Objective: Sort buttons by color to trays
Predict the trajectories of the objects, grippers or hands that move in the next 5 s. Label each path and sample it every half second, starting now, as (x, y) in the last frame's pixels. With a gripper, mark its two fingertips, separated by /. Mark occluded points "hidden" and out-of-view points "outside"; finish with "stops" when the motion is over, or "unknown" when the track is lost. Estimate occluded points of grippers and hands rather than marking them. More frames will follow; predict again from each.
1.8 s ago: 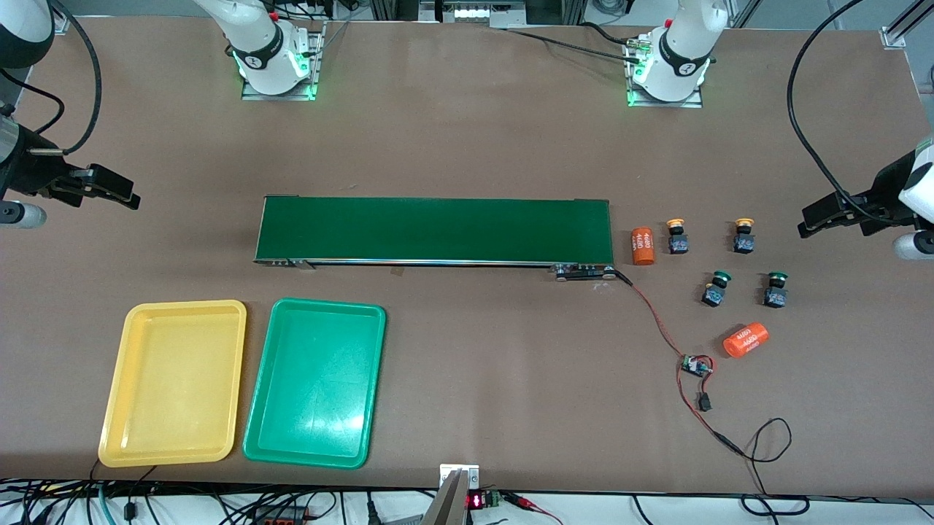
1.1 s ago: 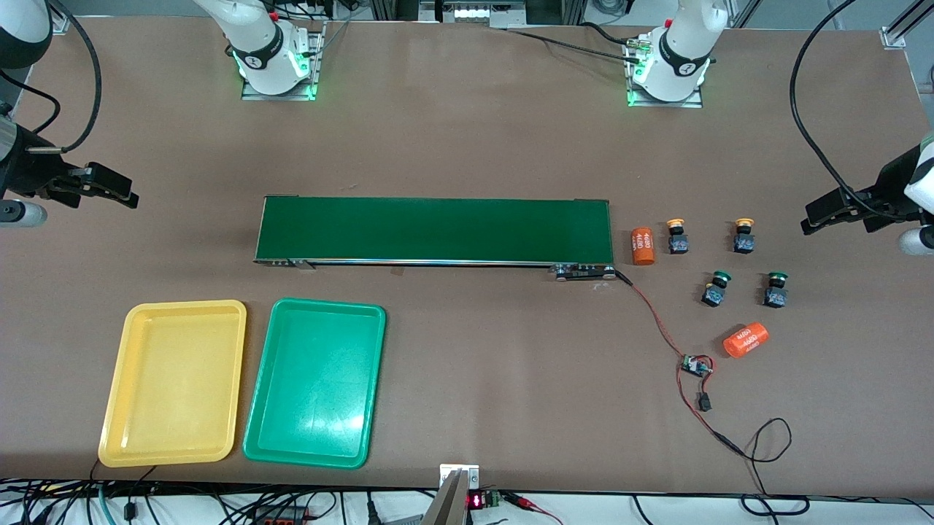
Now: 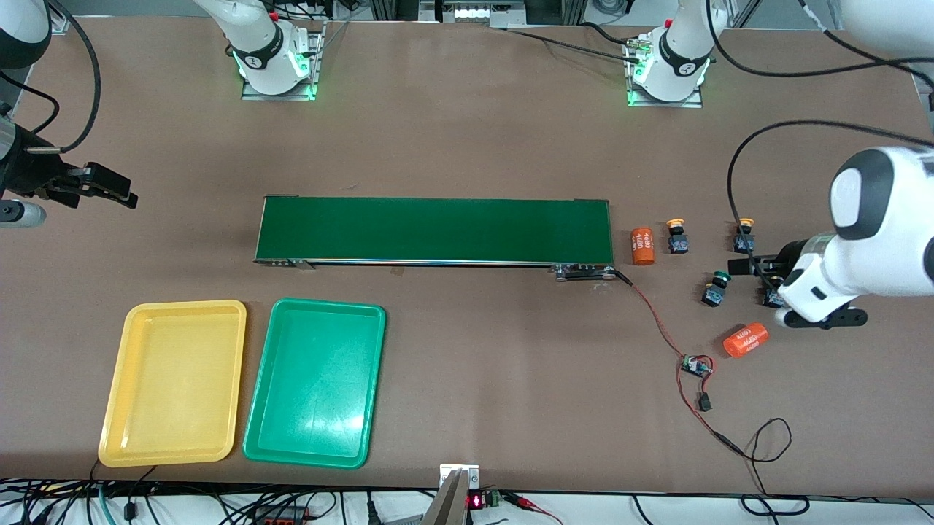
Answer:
green-capped push button: (715, 289) (715, 289) (715, 289) (715, 289) (715, 289) (715, 289) (715, 289) (715, 289) (711, 282) (656, 251) (610, 222)
robot's left gripper: (730, 268)/(776, 266) (707, 272)/(749, 271) (706, 270)/(745, 280) (707, 276)/(743, 292) (703, 278)/(738, 294) (703, 281)/(737, 296) (701, 279)/(734, 295) (705, 281)/(721, 289) (705, 276)/(720, 284) (655, 248)/(671, 256) (599, 222)/(616, 228)

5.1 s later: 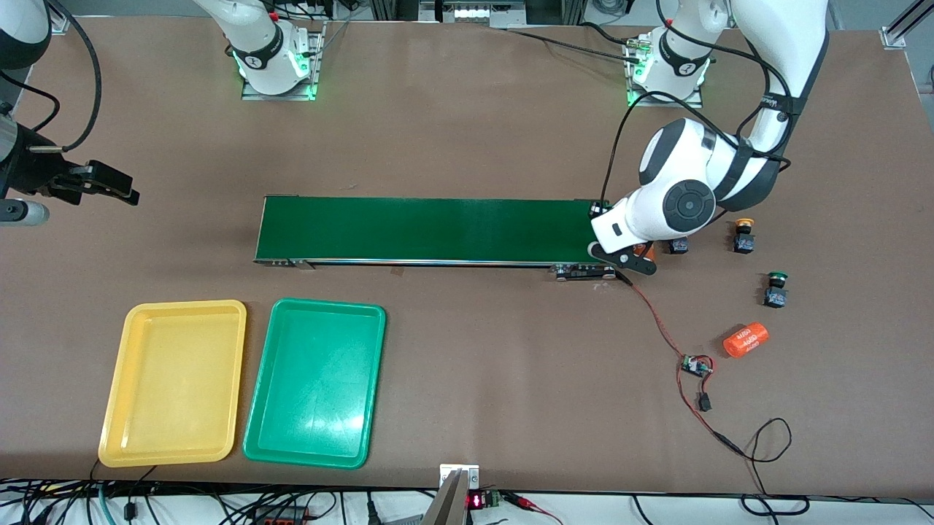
green-capped push button: (600, 216) (587, 214) (581, 220) (576, 224) (571, 227) (567, 229) (559, 229) (551, 229) (542, 229) (534, 229) (525, 229)
orange cylinder: (642, 245) (642, 245) (642, 245) (642, 245) (642, 245) (642, 245) (642, 245) (642, 245) (639, 247) (641, 247) (612, 236)
robot's left gripper: (599, 219)/(616, 225) (586, 219)/(602, 224) (579, 225)/(595, 228) (573, 228)/(607, 232) (626, 244)/(664, 242) (624, 236)/(660, 237) (633, 243)/(668, 245) (628, 244)/(662, 246) (624, 243)/(647, 245) (633, 245)/(652, 250) (609, 220)/(624, 235)
robot's right gripper: (81, 200)/(134, 200) (81, 200)/(134, 200) (81, 200)/(134, 200) (81, 200)/(134, 200) (82, 200)/(135, 201) (102, 202)/(154, 203) (190, 185)/(240, 187) (243, 185)/(291, 189) (279, 182)/(326, 186) (305, 187)/(350, 190) (342, 186)/(385, 190)

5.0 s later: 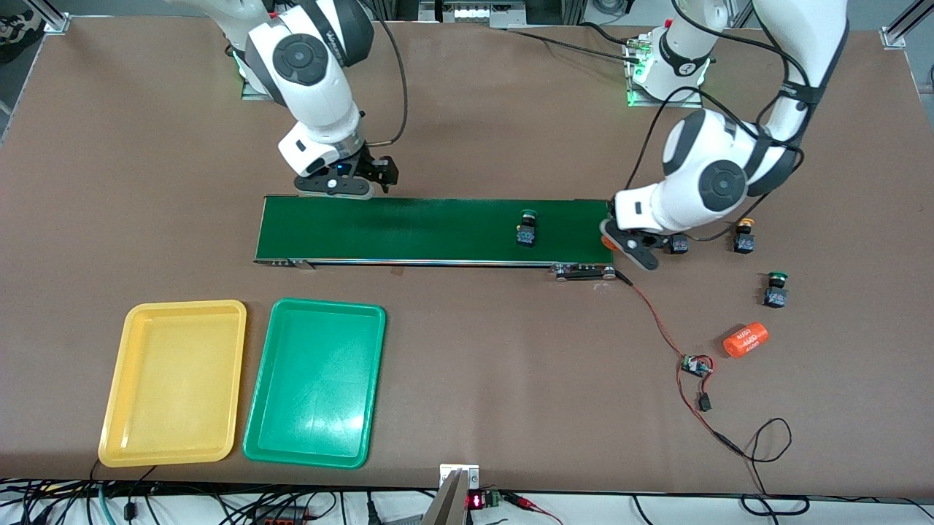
green-capped push button: (525, 229) (517, 229) (509, 229) (500, 229) (493, 229) (484, 229) (475, 229) (466, 229) (458, 229) (450, 229) (441, 229)
orange cylinder: (613, 236) (587, 223) (582, 225) (577, 228) (571, 230) (564, 230) (555, 229) (547, 229) (538, 229) (530, 229) (522, 229)
robot's left gripper: (610, 221)/(625, 235) (593, 209)/(598, 229) (593, 214)/(595, 234) (585, 214)/(586, 237) (610, 224)/(618, 264) (675, 239)/(699, 275) (676, 235)/(714, 251) (668, 235)/(706, 240) (666, 233)/(702, 236) (660, 233)/(695, 235) (664, 234)/(679, 234)
robot's right gripper: (341, 186)/(385, 190) (345, 188)/(388, 191) (352, 195)/(394, 198) (374, 207)/(414, 210) (381, 214)/(421, 216) stops

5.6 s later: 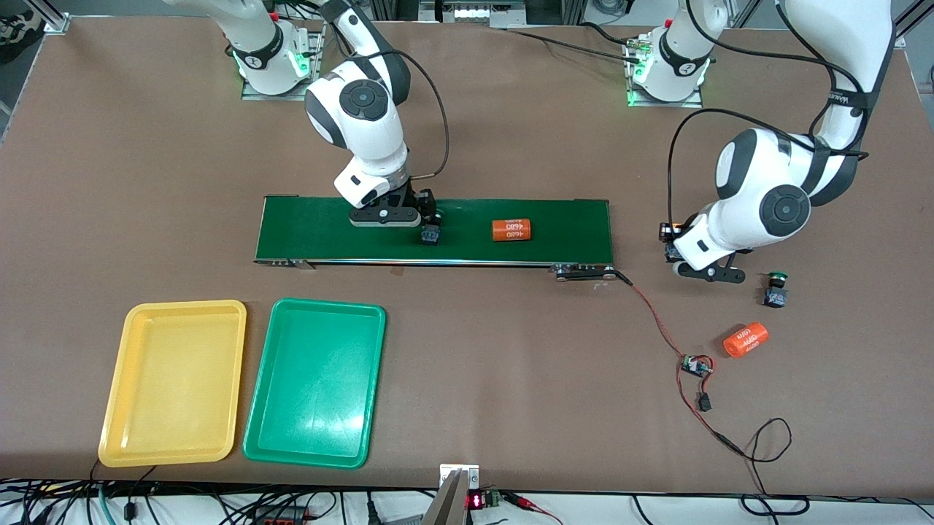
green-capped push button: (430, 229) (421, 229) (414, 229) (408, 228) (378, 247) (337, 276) (296, 305) (293, 340) (299, 348) stops
orange cylinder: (511, 229) (503, 229) (495, 229) (486, 229) (477, 229) (469, 228) (461, 228) (453, 227) (444, 227) (436, 227) (427, 227)
yellow-capped push button: (673, 242) (621, 226) (583, 222) (572, 226) (564, 228) (557, 229) (550, 230) (541, 230) (533, 230) (525, 230) (516, 230)
robot's left gripper: (664, 239)/(681, 241) (611, 225)/(627, 229) (577, 223)/(593, 227) (566, 224)/(588, 229) (590, 242)/(629, 249) (678, 272)/(715, 289) (706, 295)/(736, 325) (725, 309)/(749, 345) (737, 328)/(761, 364) (744, 334)/(766, 367) (742, 341)/(754, 360)
robot's right gripper: (381, 223)/(421, 223) (377, 226)/(417, 227) (382, 228)/(421, 231) (392, 236)/(420, 238) (394, 243)/(411, 244) (351, 272)/(370, 272) (273, 312)/(293, 312) (280, 355)/(298, 355) (289, 359)/(307, 359) (290, 361)/(309, 361) (273, 357)/(314, 357)

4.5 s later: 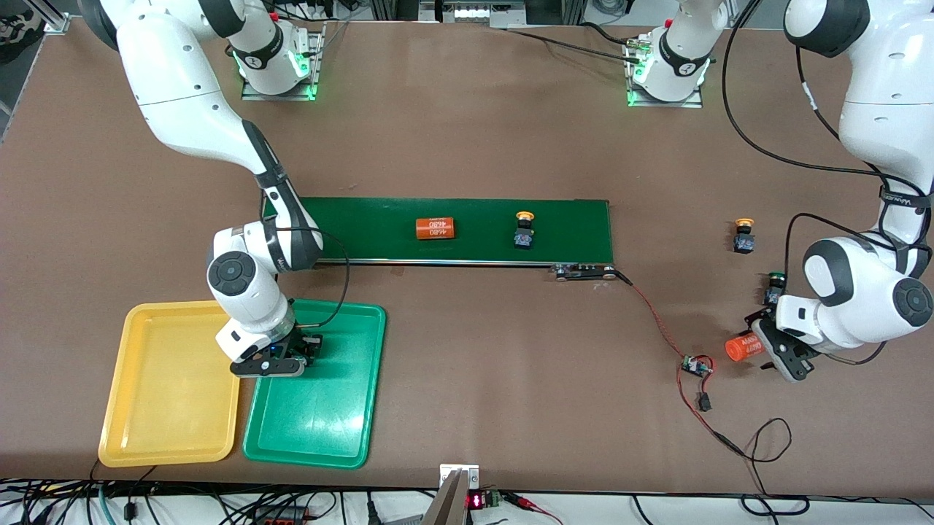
orange cylinder: (435, 227) (426, 227) (419, 227) (410, 227) (404, 227) (397, 226) (390, 226) (382, 227) (374, 227) (369, 227) hidden
yellow-capped push button: (524, 230) (515, 230) (507, 230) (499, 230) (492, 230) (485, 229) (477, 229) (469, 229) (461, 229) (453, 229) (445, 229)
orange cylinder: (747, 344) (749, 347) (726, 317) (650, 266) (621, 248) (593, 232) (573, 222) (567, 223) (561, 224) (554, 225) (546, 225)
robot's left gripper: (743, 335)/(763, 366) (741, 339)/(753, 358) (718, 308)/(729, 328) (649, 255)/(653, 277) (604, 226)/(601, 248) (584, 221)/(582, 242) (574, 213)/(571, 233) (582, 209)/(577, 248) (650, 238)/(657, 278) (708, 239)/(726, 276) (712, 229)/(742, 253)
robot's right gripper: (288, 361)/(309, 361) (273, 356)/(315, 355) (314, 316)/(357, 316) (368, 281)/(409, 285) (389, 257)/(429, 264) (387, 237)/(428, 246) (348, 253)/(390, 259) (303, 262)/(349, 265) (313, 254)/(357, 259) (347, 250)/(389, 259) (385, 243)/(423, 254)

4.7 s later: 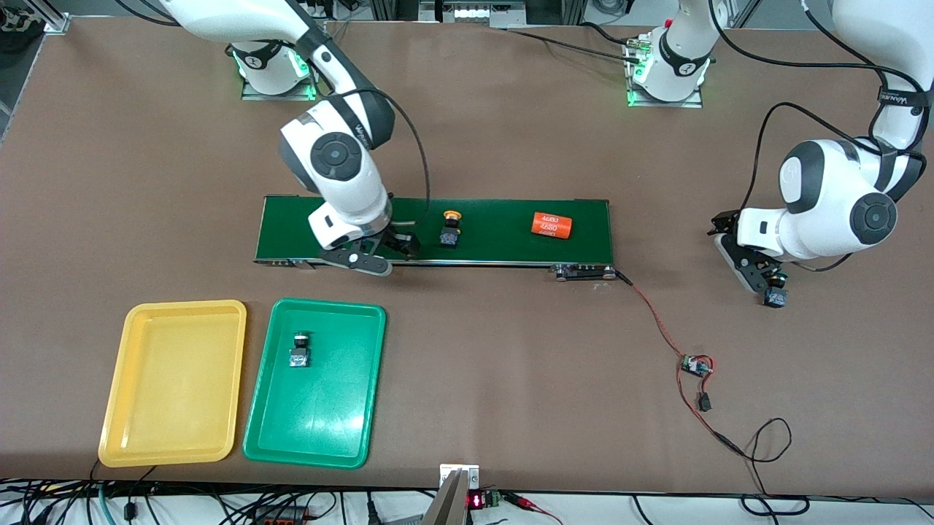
orange cylinder: hidden (350, 227) (344, 227) (336, 227) (328, 227) (320, 227) (312, 227) (305, 227) (297, 227) (289, 227) (282, 227)
yellow-capped push button: (450, 229) (442, 229) (435, 229) (430, 229) (423, 229) (410, 232) (363, 248) (267, 276) (172, 296) (137, 325) (140, 347)
orange cylinder: (552, 225) (543, 225) (535, 225) (527, 225) (519, 225) (511, 225) (503, 225) (495, 225) (487, 225) (478, 225) (471, 225)
yellow-capped push button: hidden (743, 236) (743, 236) (743, 236) (743, 236) (741, 236) (719, 234) (662, 224) (585, 204) (563, 217) (562, 226)
robot's left gripper: (711, 234)/(735, 267) (717, 230)/(749, 250) (722, 233)/(758, 246) (727, 232)/(764, 243) (731, 232)/(767, 242) (731, 229)/(753, 236) (722, 230)/(737, 235) (653, 228)/(668, 233) (585, 210)/(601, 213) (560, 216)/(575, 219) (561, 224)/(598, 229)
robot's right gripper: (365, 248)/(405, 257) (388, 244)/(426, 255) (396, 239)/(434, 249) (396, 237)/(435, 241) (395, 235)/(430, 238) (396, 243)/(412, 244) (347, 263)/(366, 265) (252, 294)/(273, 296) (151, 309)/(173, 310) (124, 343)/(146, 342) (134, 364)/(154, 362)

